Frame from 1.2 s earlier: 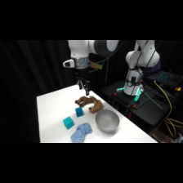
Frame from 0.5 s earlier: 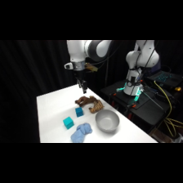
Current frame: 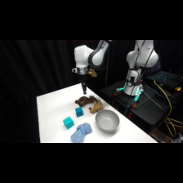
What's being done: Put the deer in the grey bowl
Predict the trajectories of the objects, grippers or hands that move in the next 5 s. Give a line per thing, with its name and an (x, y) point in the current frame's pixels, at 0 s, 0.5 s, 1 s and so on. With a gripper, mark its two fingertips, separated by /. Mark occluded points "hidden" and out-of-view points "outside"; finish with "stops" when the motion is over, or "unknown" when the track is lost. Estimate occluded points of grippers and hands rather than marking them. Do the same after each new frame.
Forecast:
brown plush deer: (86, 101) (86, 101) (86, 101) (86, 99) (85, 92) (86, 88) (91, 93) (96, 106) (97, 115) (100, 118) (103, 120)
black robot gripper: (85, 94)/(83, 89) (89, 100)/(88, 96) (91, 102)/(90, 99) (90, 99)/(89, 97) (89, 90)/(88, 88) (91, 84)/(90, 83) (98, 89)/(96, 88) (102, 102)/(100, 101) (104, 112)/(102, 110) (108, 116)/(106, 115) (111, 119)/(109, 118)

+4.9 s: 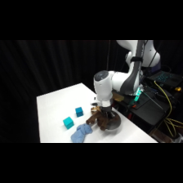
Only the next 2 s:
black robot gripper: (110, 119)/(109, 118) (114, 121)/(108, 118) (115, 117)/(106, 112) (115, 113)/(104, 105) (112, 101)/(100, 93)

